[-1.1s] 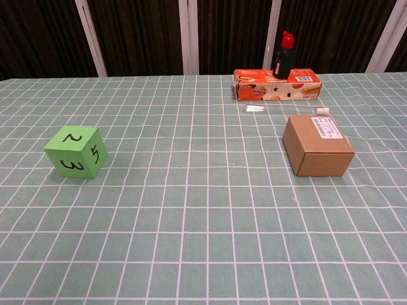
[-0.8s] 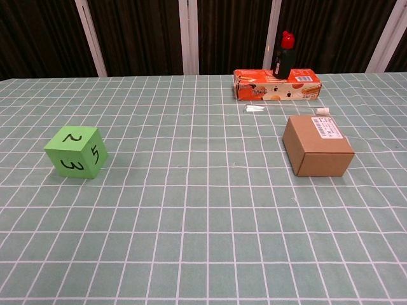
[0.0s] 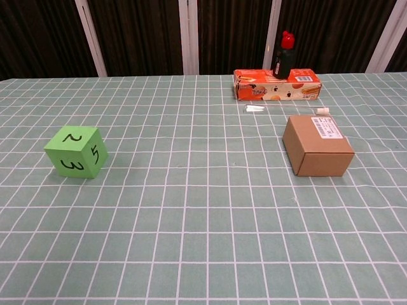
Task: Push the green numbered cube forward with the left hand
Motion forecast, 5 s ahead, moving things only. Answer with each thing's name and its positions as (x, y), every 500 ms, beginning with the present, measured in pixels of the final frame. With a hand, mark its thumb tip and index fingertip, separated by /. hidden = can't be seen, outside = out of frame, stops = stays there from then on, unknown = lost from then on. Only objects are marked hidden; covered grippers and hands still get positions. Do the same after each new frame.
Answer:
green numbered cube: (76, 152) (76, 152) (76, 152) (77, 152) (83, 153) (97, 155) (111, 152) (117, 146) (118, 133) (118, 129) (120, 128)
left five-fingered robot hand: outside outside (0, 152)/(29, 133) (11, 164)/(46, 146) (27, 177)/(60, 156) (46, 187)/(85, 174) (79, 177)/(115, 162) (106, 167)/(136, 149) (106, 150)/(131, 131) (112, 143)/(133, 123) (125, 135)/(141, 113)

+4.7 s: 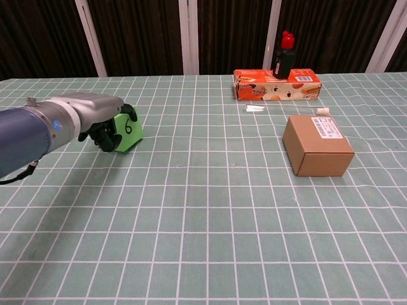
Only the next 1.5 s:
left five-fingered robot hand: (117, 140)/(135, 121) (130, 132)/(144, 107) (70, 79)/(96, 42) outside

